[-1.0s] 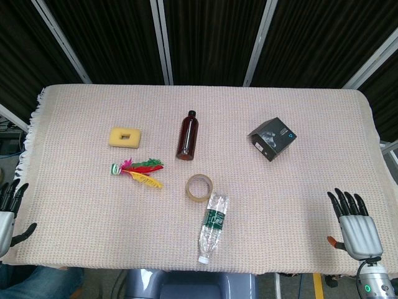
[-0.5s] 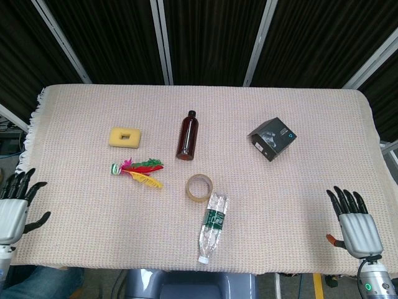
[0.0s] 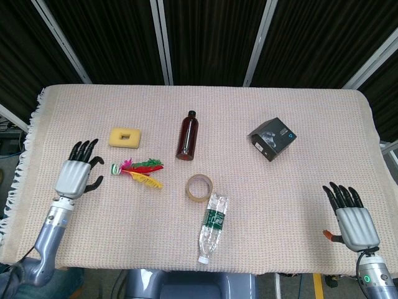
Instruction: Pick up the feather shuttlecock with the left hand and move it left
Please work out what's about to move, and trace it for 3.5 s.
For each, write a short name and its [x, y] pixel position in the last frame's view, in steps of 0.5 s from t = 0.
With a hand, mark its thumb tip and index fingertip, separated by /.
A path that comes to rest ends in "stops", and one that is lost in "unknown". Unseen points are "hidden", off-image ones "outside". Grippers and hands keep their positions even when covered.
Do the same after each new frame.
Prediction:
colorful feather shuttlecock: [137, 171] [137, 171] [137, 173] [132, 174] [99, 180] [69, 189] [64, 194] [62, 195]
left robot hand: [102, 176]/[103, 163] [137, 177]/[139, 164] [150, 175]/[152, 166] [146, 173]/[145, 168] [109, 178]/[108, 173] [77, 188]/[76, 176] [70, 193]/[68, 171] [61, 196]/[55, 167]
right robot hand: [324, 231]/[323, 186] [331, 230]/[333, 184] [334, 230]/[336, 184] [334, 231]/[335, 185] [331, 232]/[332, 188] [329, 233]/[328, 190] stops

